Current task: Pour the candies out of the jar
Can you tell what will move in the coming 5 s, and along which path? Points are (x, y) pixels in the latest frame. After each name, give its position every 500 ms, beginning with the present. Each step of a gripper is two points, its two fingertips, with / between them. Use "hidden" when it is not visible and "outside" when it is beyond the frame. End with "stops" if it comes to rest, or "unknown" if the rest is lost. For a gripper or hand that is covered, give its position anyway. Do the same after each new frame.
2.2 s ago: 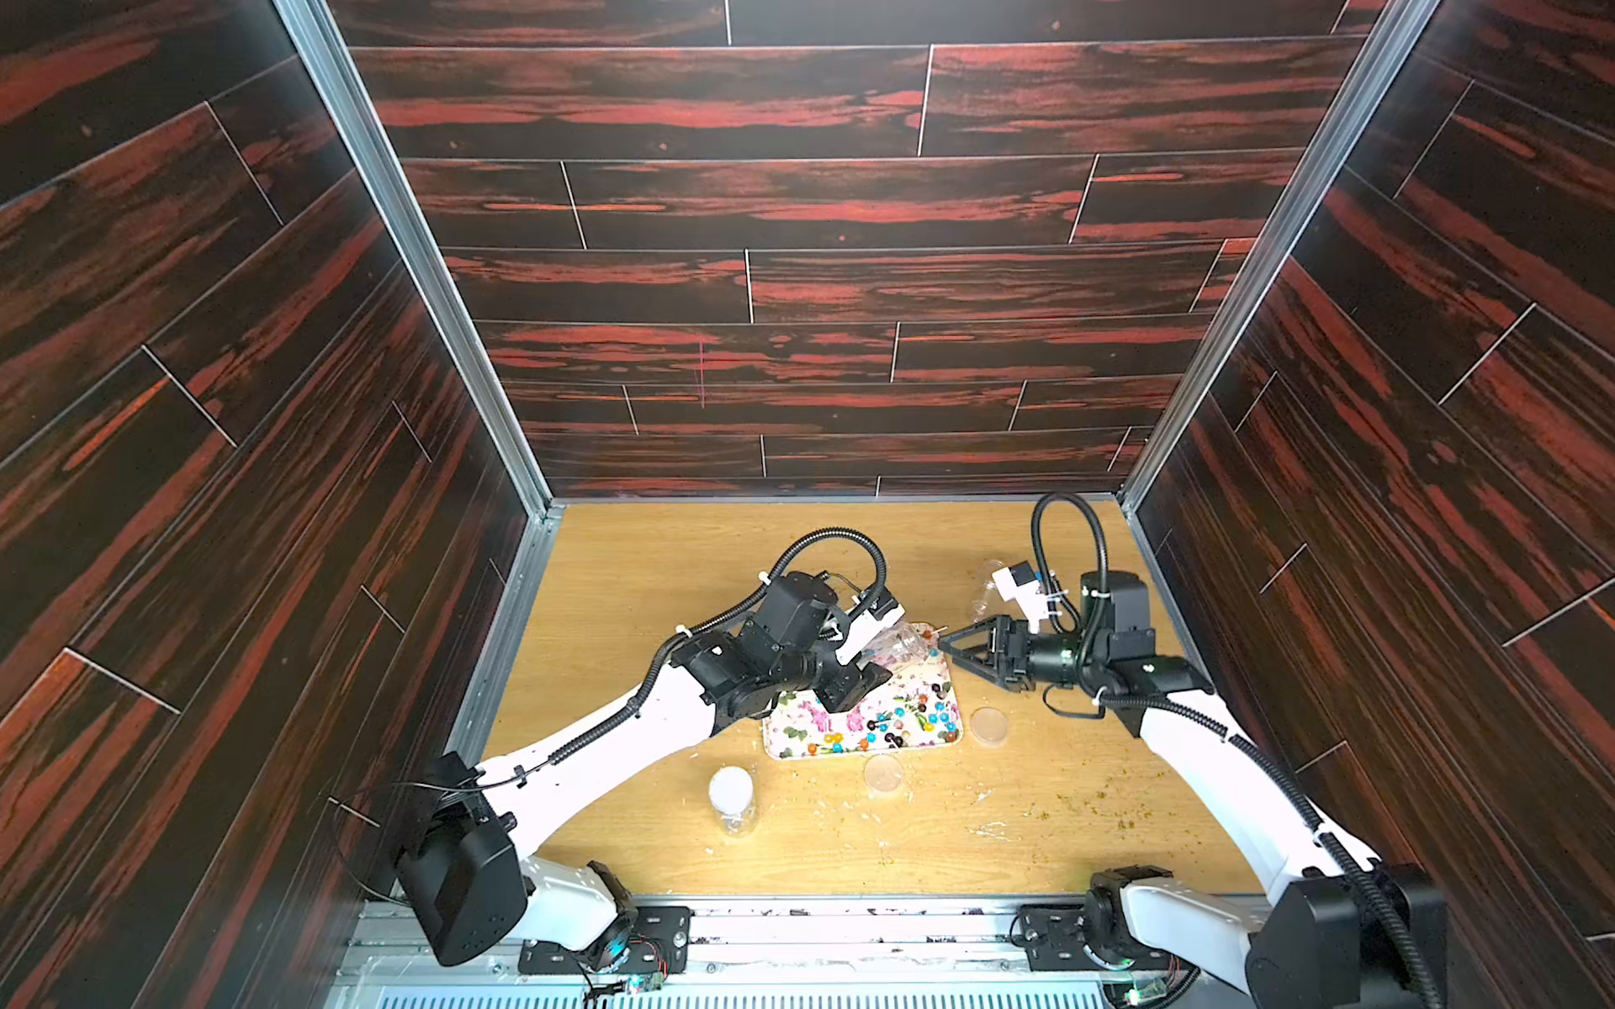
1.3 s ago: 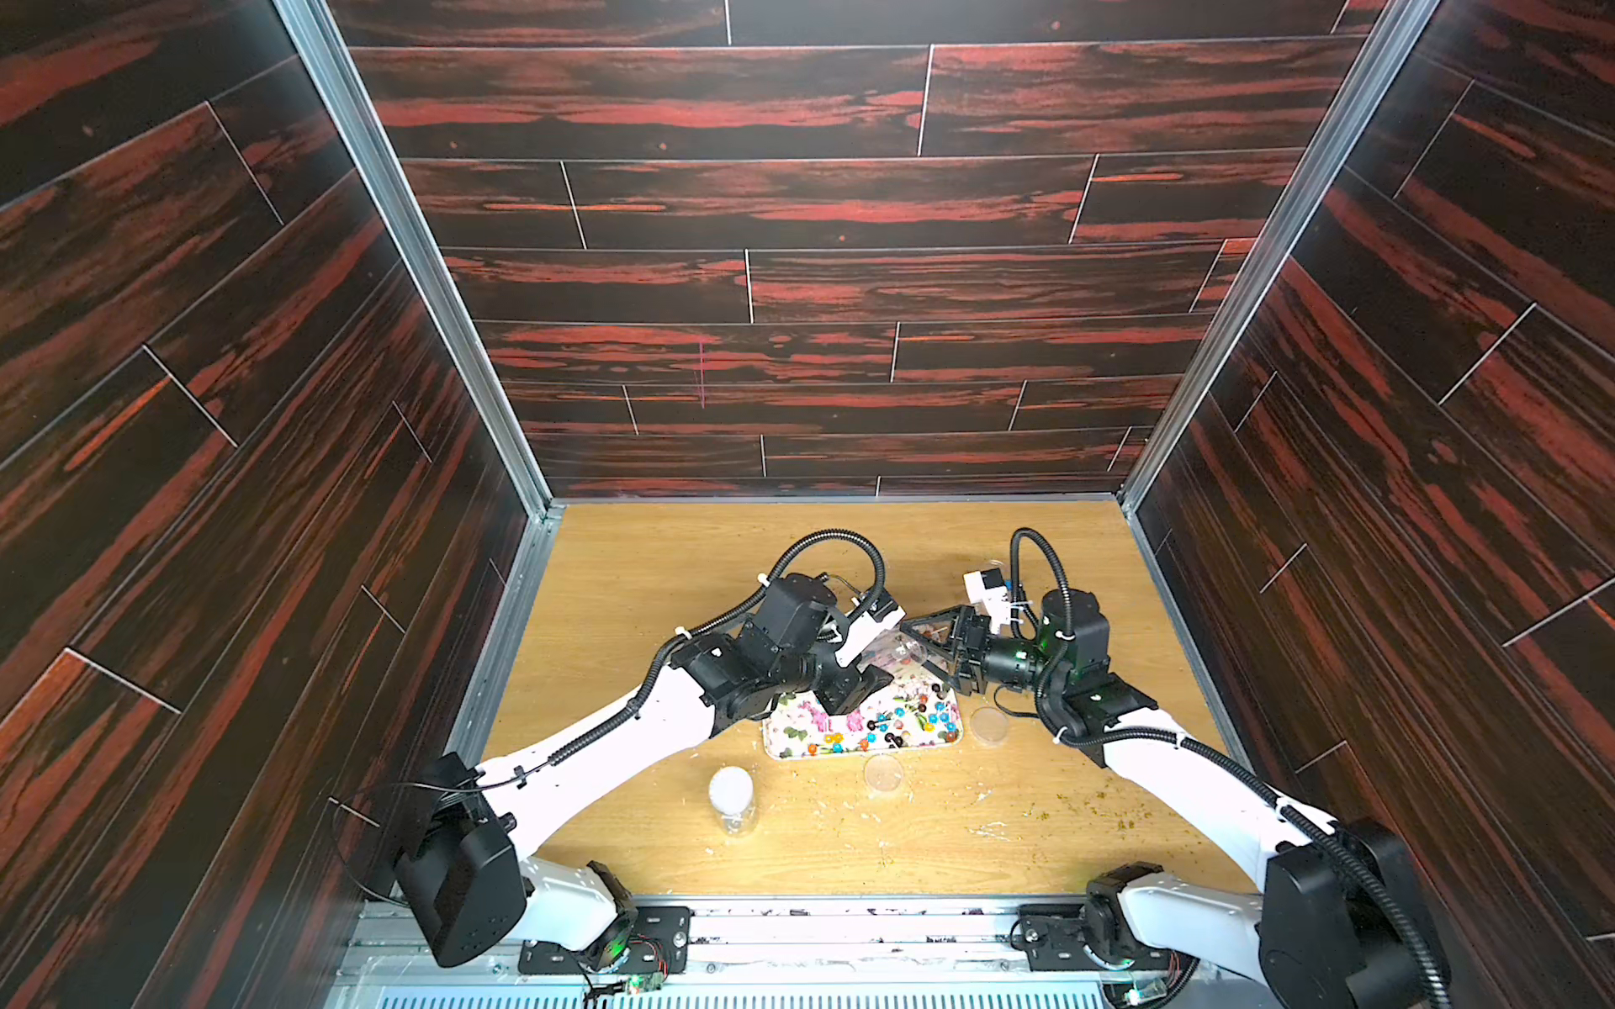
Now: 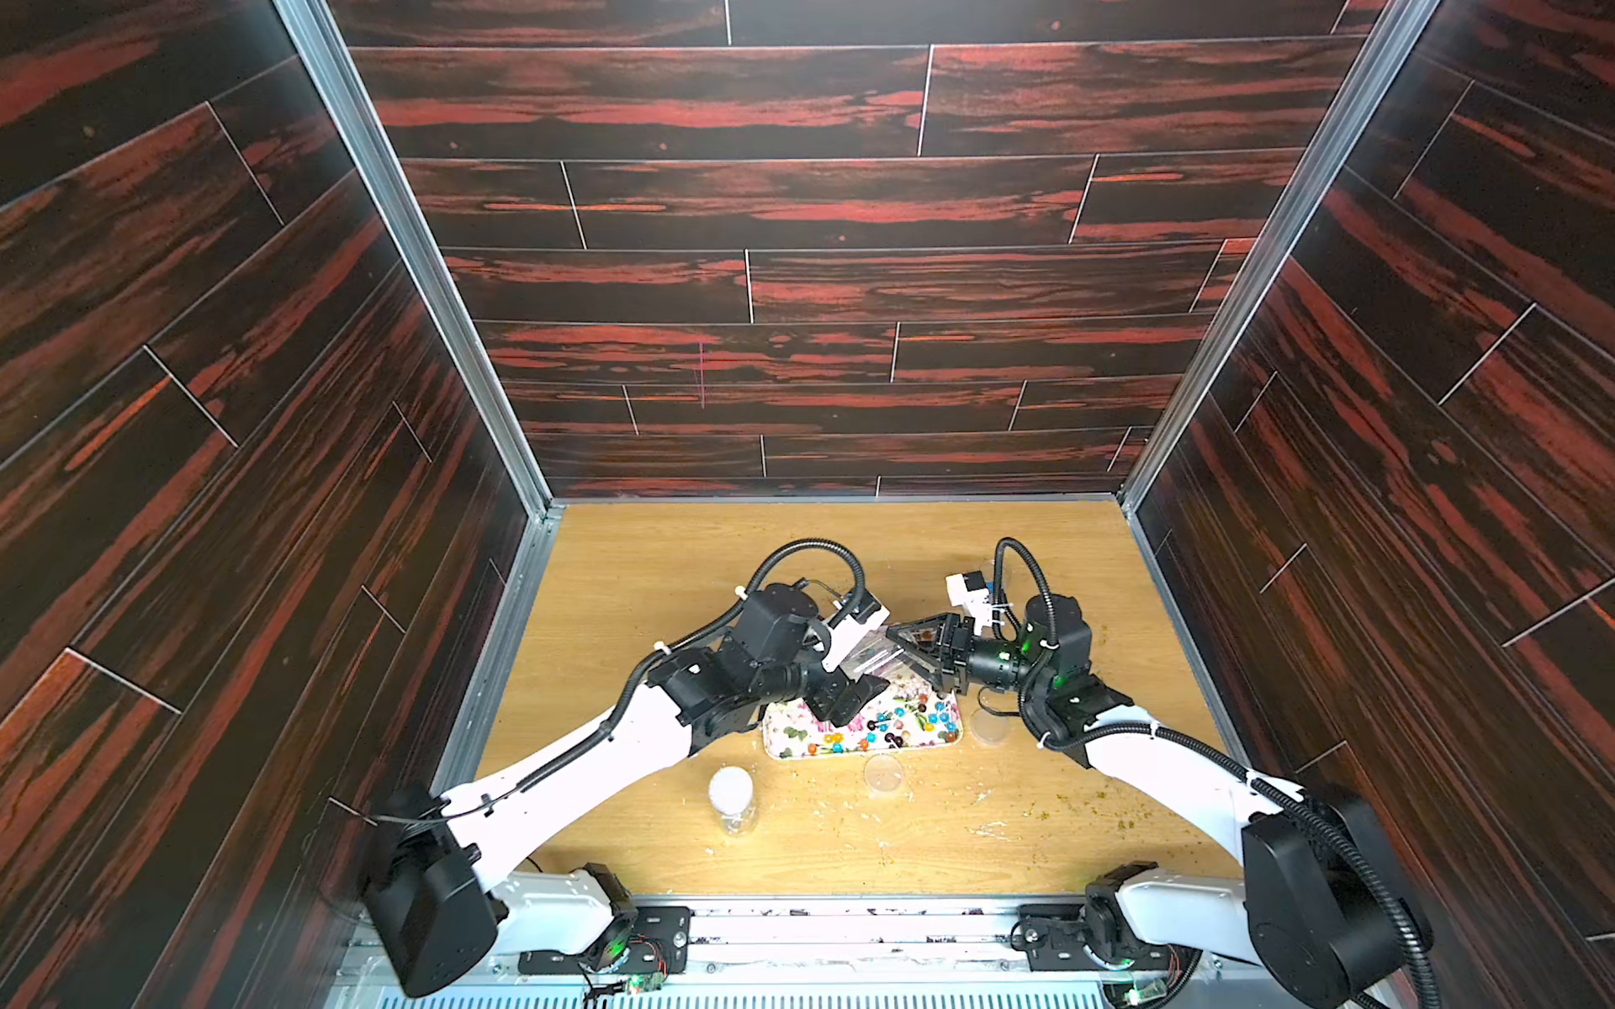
clear open plastic jar: (878, 656) (860, 661) (862, 659) (863, 657) (863, 657) (863, 655) (863, 646) (812, 647) (726, 646) (723, 634) (713, 629)
robot's left gripper: (849, 641)/(885, 685) (762, 638)/(815, 645) (801, 668)/(830, 642) (826, 666)/(844, 641) (819, 669)/(836, 641) (844, 679)/(860, 653) (853, 654)/(858, 644) (819, 642)/(821, 639) (711, 634)/(717, 632) (744, 625)/(752, 625) (726, 623)/(746, 621)
robot's right gripper: (887, 633)/(891, 651) (884, 630)/(889, 647) (884, 626)/(888, 642) (889, 619)/(893, 635) (887, 623)/(890, 639) (887, 622)/(891, 638) (892, 616)/(895, 634) (912, 616)/(920, 645) (942, 636)/(954, 665) (952, 651)/(964, 680) (954, 659)/(969, 689)

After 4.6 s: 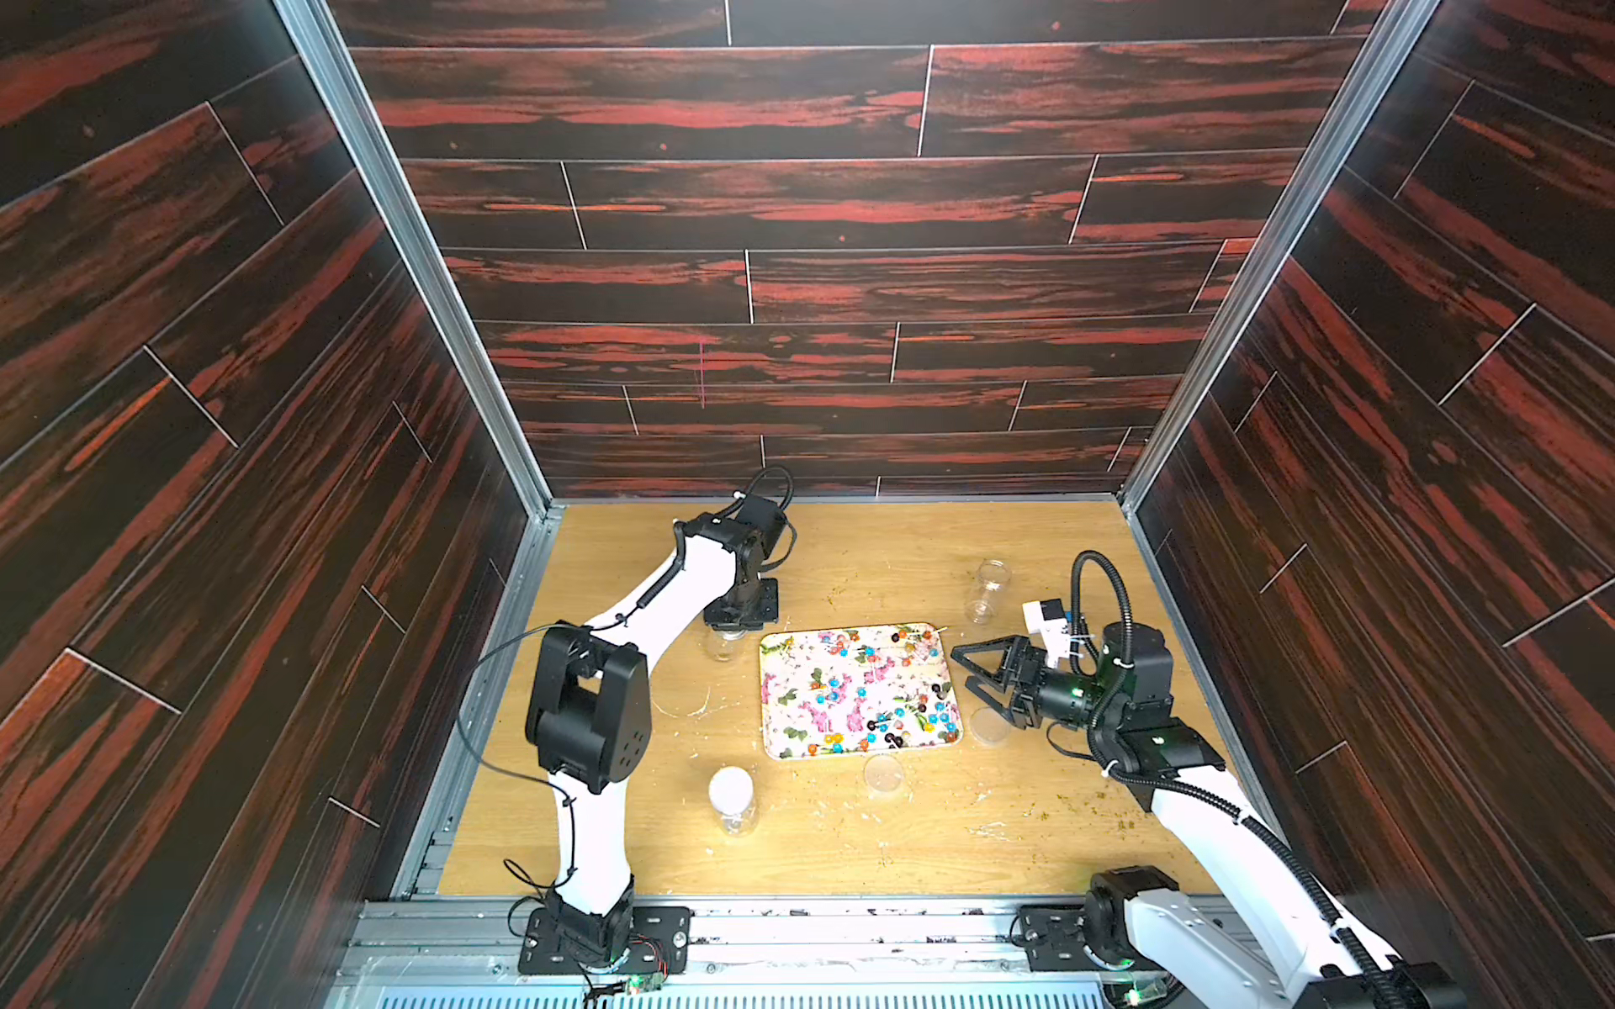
clear candy jar with whitish lid: (732, 800) (732, 800) (732, 800) (732, 800) (732, 800) (732, 800) (732, 800) (732, 800) (734, 798) (777, 737) (847, 650)
robot's left gripper: (743, 627)/(750, 626) (724, 623)/(748, 620) (708, 580)/(743, 575) (637, 597)/(703, 579) (613, 652)/(670, 624) (582, 686)/(641, 655) (574, 695)/(632, 663) (581, 699)/(638, 666) (584, 697)/(641, 664) (622, 680)/(679, 665) (743, 625)/(779, 645)
robot's right gripper: (953, 653)/(966, 682) (954, 661)/(969, 690) (963, 647)/(983, 672) (964, 628)/(980, 644) (824, 691)/(859, 675) (752, 759)/(792, 711) (720, 802)/(757, 743) (710, 811)/(743, 754) (717, 804)/(738, 768) (744, 761)/(766, 730) (851, 652)/(869, 629)

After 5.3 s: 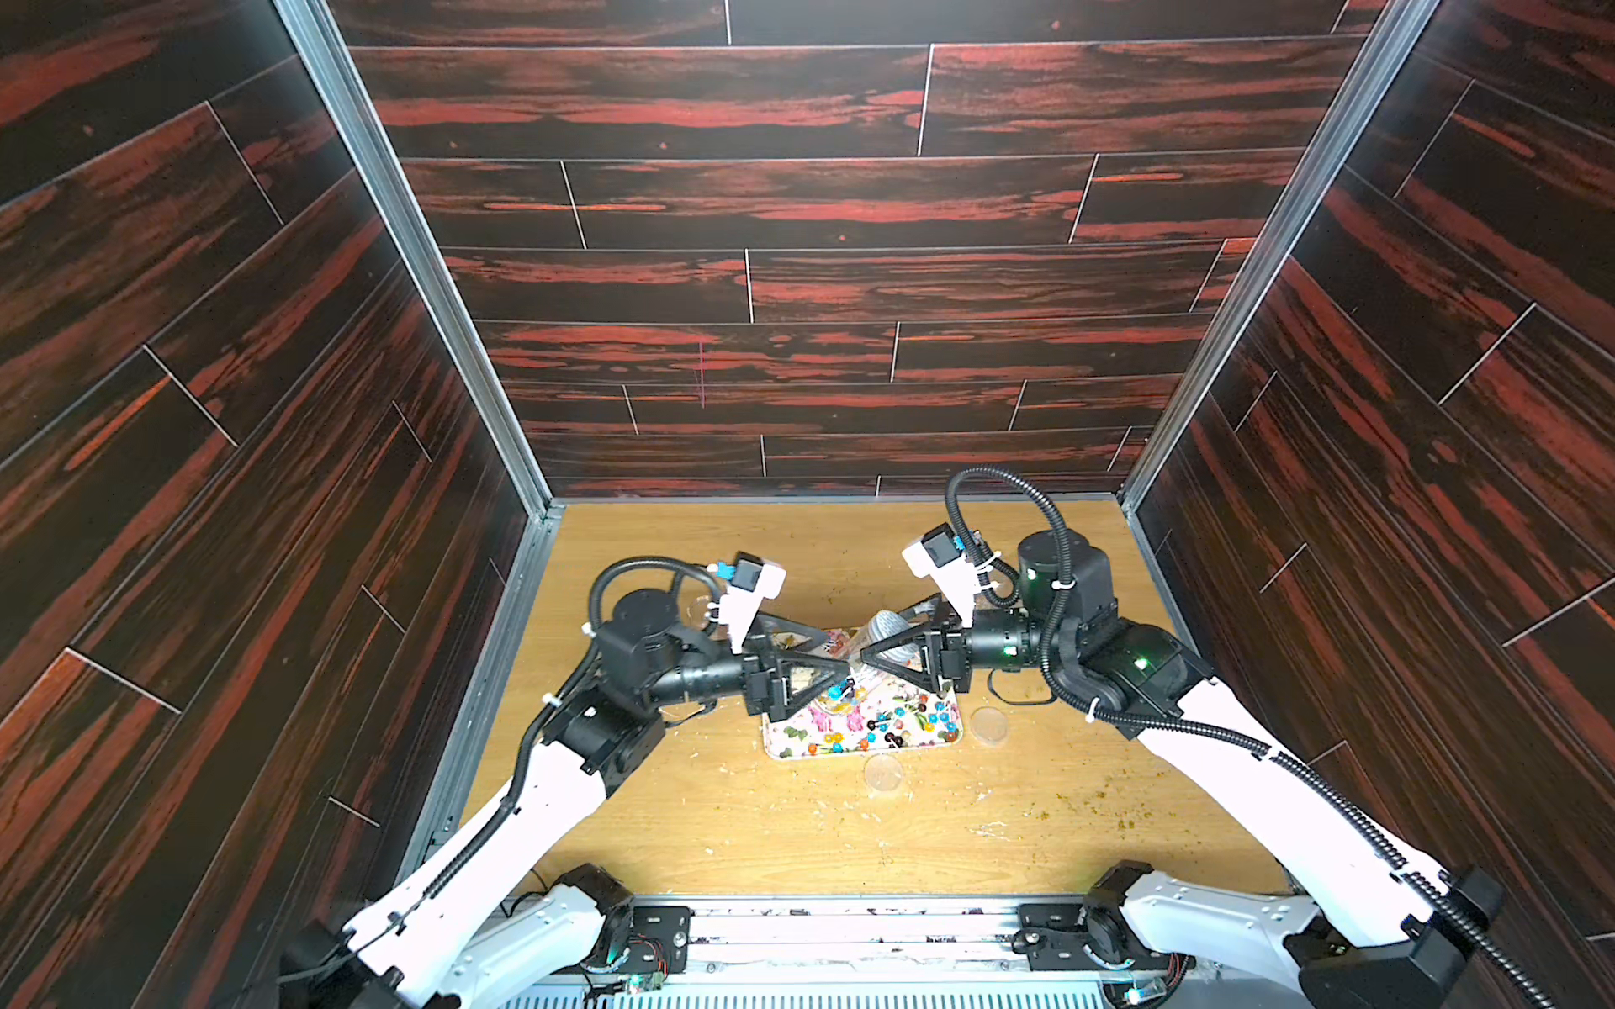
clear candy jar with whitish lid: (860, 648) (874, 644) (877, 645) (882, 640) (891, 634) (899, 629) (901, 634) stops
robot's left gripper: (825, 636)/(847, 669) (867, 667)/(876, 712) (881, 679)/(887, 716) (885, 660)/(899, 699) (898, 631)/(923, 670) (892, 612)/(920, 649) (893, 612)/(921, 650) (894, 635)/(920, 675) (916, 664)/(931, 709) (922, 674)/(932, 721) (906, 651)/(926, 695)
robot's right gripper: (863, 654)/(874, 632) (875, 650)/(879, 626) (877, 656)/(882, 633) (872, 629)/(899, 607) (907, 577)/(948, 578) (913, 586)/(961, 589) (909, 583)/(936, 582) (907, 604)/(930, 594) (920, 638)/(928, 605) (928, 653)/(927, 605) (924, 623)/(953, 574)

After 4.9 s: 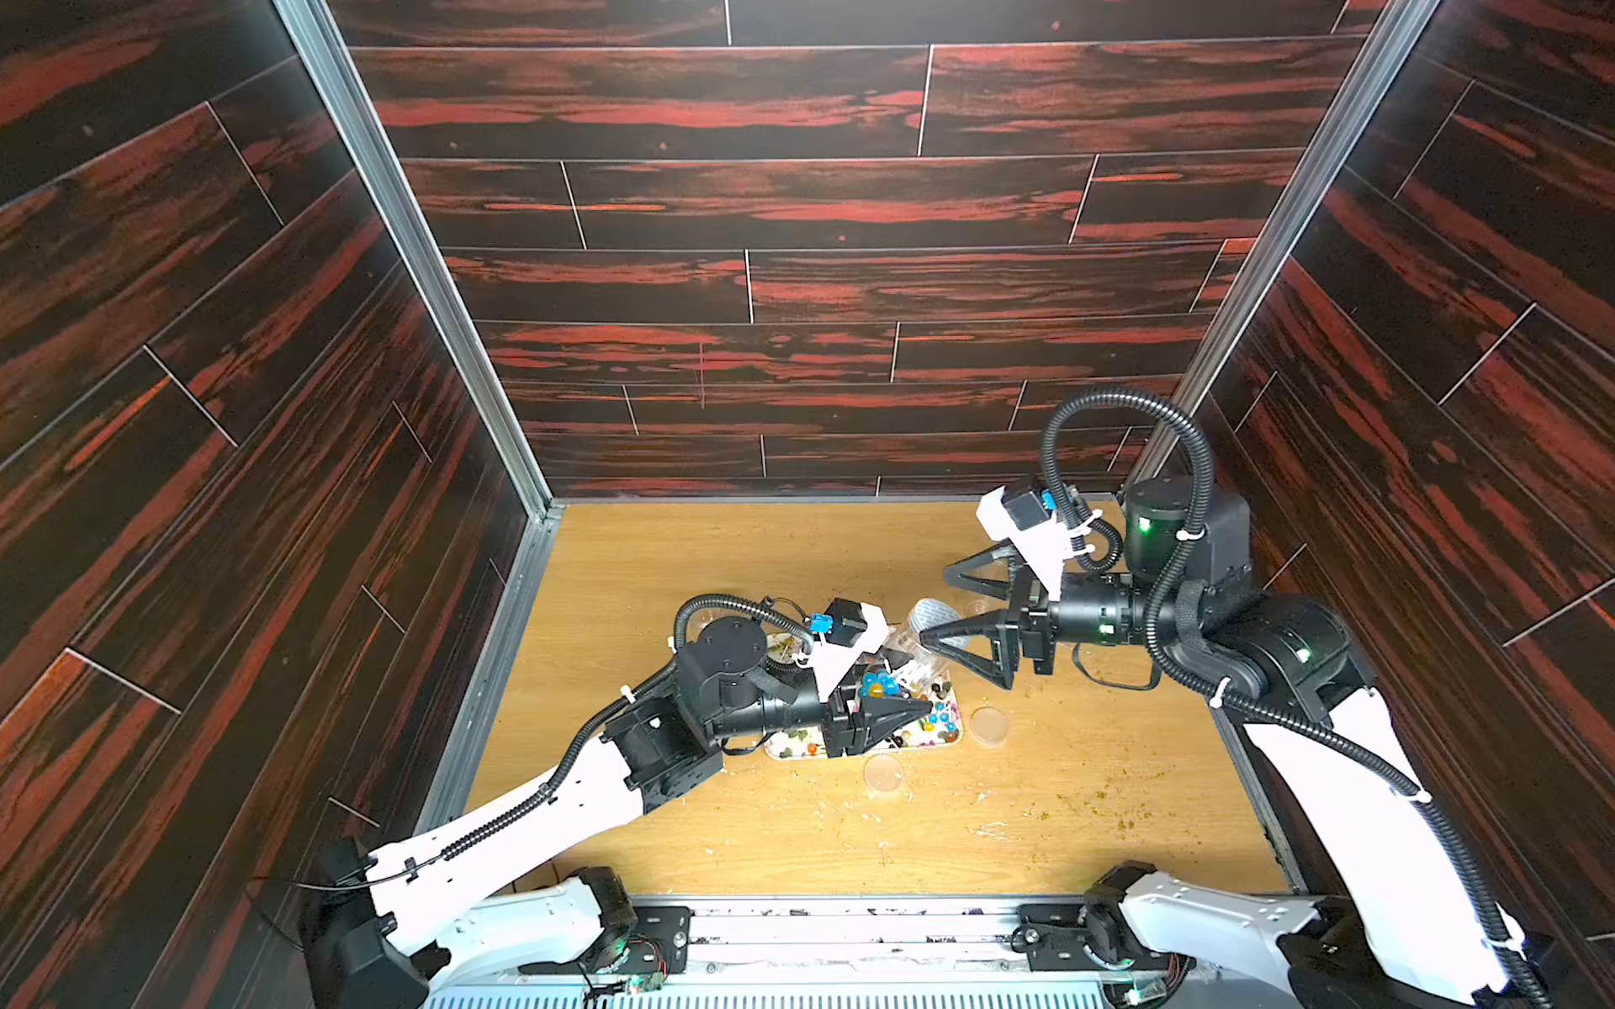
robot's left gripper: (912, 660)/(930, 705) (892, 625)/(918, 665) (889, 610)/(917, 648) (890, 610)/(918, 648) (894, 620)/(921, 658) (907, 652)/(926, 696) (912, 671)/(925, 717) (903, 655)/(921, 700) (893, 632)/(918, 672) (889, 620)/(917, 658) (889, 618)/(917, 656)
robot's right gripper: (923, 635)/(945, 577) (938, 575)/(985, 569) (921, 580)/(967, 584) (906, 582)/(944, 585) (908, 592)/(933, 585) (913, 626)/(924, 596) (918, 652)/(920, 602) (926, 648)/(934, 583) (934, 581)/(971, 567) (916, 587)/(960, 587) (907, 590)/(939, 590)

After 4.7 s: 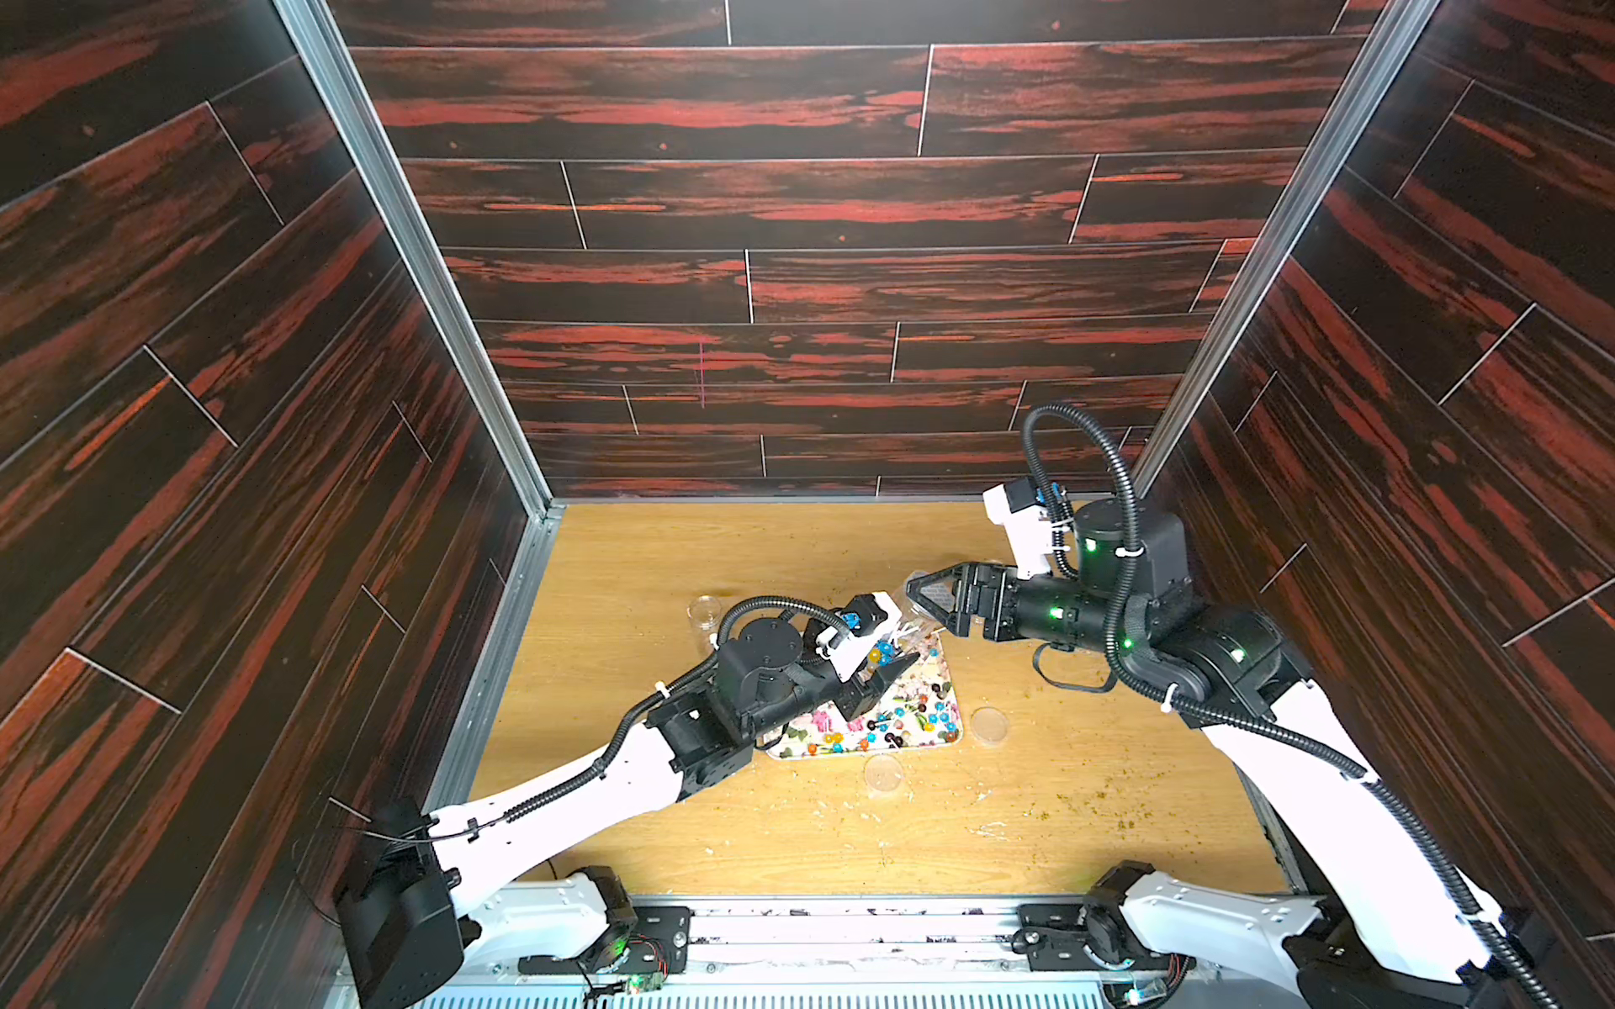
robot's left gripper: (889, 618)/(917, 656) (889, 618)/(917, 655) (899, 635)/(923, 676) (915, 650)/(932, 696) (915, 656)/(931, 702) (889, 615)/(918, 654) (883, 602)/(913, 640) (883, 602)/(913, 639) (883, 600)/(914, 637) (888, 616)/(915, 656) (910, 646)/(927, 693)
robot's right gripper: (909, 588)/(952, 589) (908, 589)/(935, 588) (908, 604)/(927, 585) (916, 631)/(922, 591) (913, 645)/(922, 574) (924, 578)/(964, 543) (912, 572)/(960, 564) (900, 573)/(944, 568) (902, 577)/(929, 573) (900, 591)/(922, 573) (914, 625)/(923, 587)

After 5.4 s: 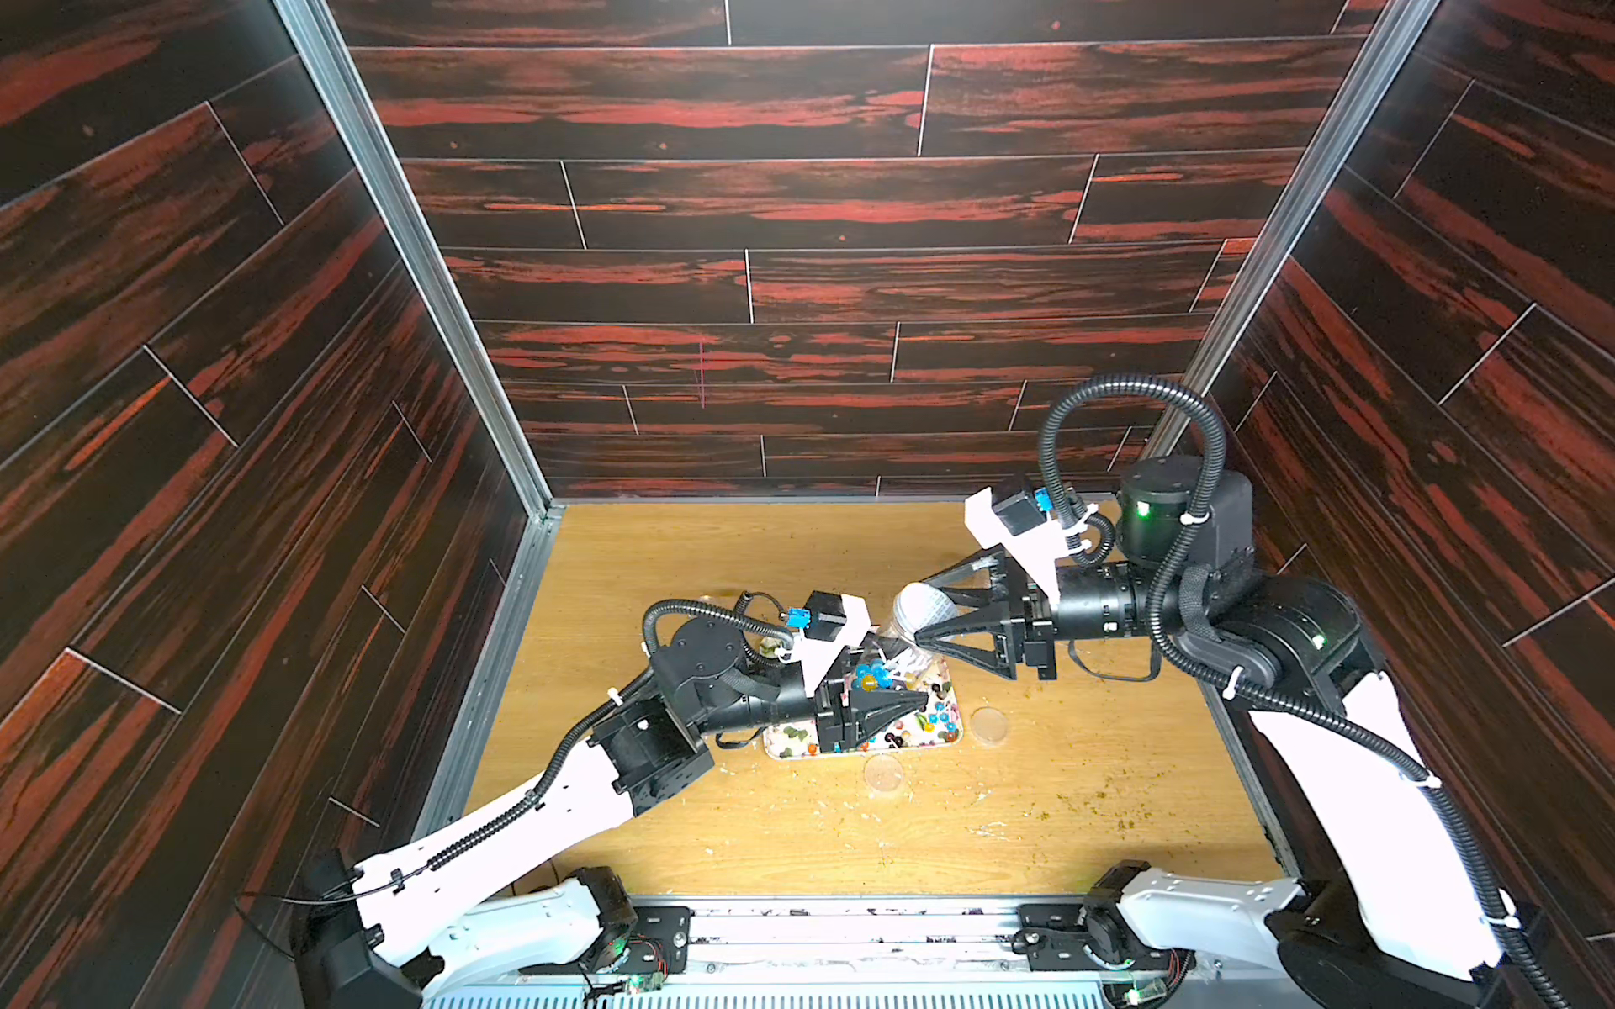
robot's left gripper: (912, 652)/(927, 699) (913, 650)/(928, 698) (917, 656)/(931, 703) (900, 628)/(924, 672) (887, 607)/(916, 648) (887, 606)/(916, 647) (887, 606)/(915, 646) (893, 622)/(917, 667) (900, 639)/(919, 687) (907, 652)/(922, 701) (904, 655)/(919, 703)
robot's right gripper: (917, 635)/(921, 592) (917, 637)/(920, 590) (913, 634)/(921, 572) (933, 562)/(967, 538) (903, 571)/(947, 565) (893, 581)/(932, 576) (896, 582)/(928, 575) (896, 603)/(917, 575) (900, 622)/(910, 583) (909, 635)/(911, 585) (904, 635)/(906, 586)

